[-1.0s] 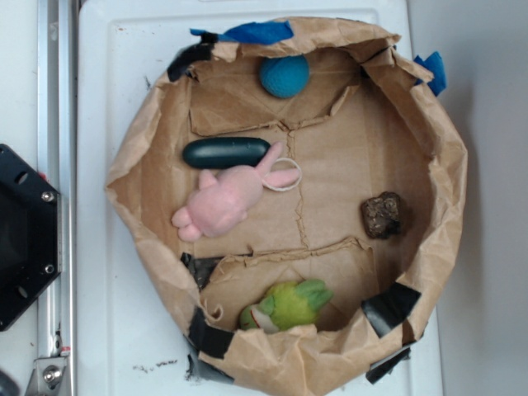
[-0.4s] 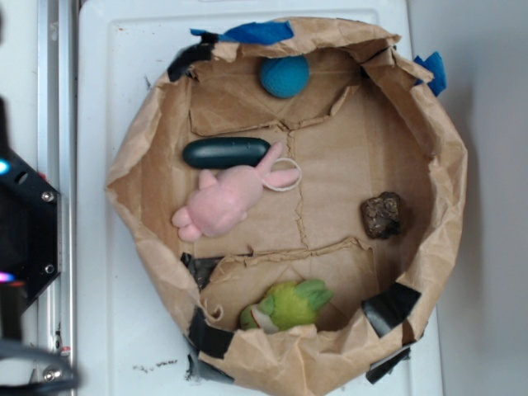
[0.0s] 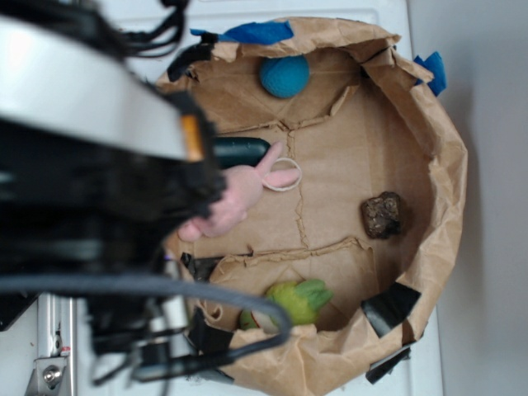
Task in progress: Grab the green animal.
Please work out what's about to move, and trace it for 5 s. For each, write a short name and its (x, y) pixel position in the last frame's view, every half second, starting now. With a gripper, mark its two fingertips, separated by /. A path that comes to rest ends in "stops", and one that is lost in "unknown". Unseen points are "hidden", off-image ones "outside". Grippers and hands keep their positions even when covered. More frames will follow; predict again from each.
robot's right gripper: (147, 155)/(165, 286) (257, 115)/(287, 216) (301, 111)/(331, 189) (317, 165)/(338, 241) (316, 200)/(323, 277) (310, 212)/(313, 287) (310, 212)/(313, 287) (284, 233)/(288, 312) (287, 245)/(302, 323) (297, 263)/(315, 336) (297, 305)/(301, 378)

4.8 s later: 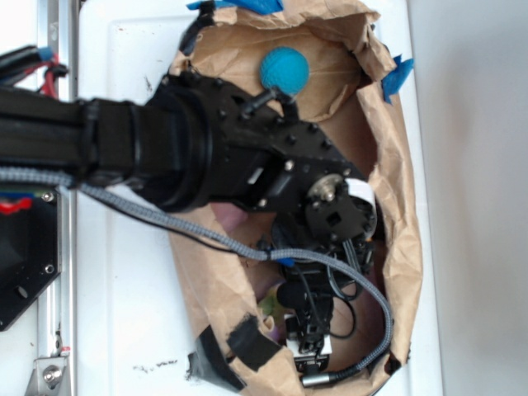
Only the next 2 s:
green plush frog: (286, 309) (286, 309) hidden hidden (229, 262)
robot's right gripper: (297, 297)/(304, 372) (290, 312)/(294, 370) (257, 341)/(257, 383) (240, 339)/(238, 377) (226, 283)/(231, 316)

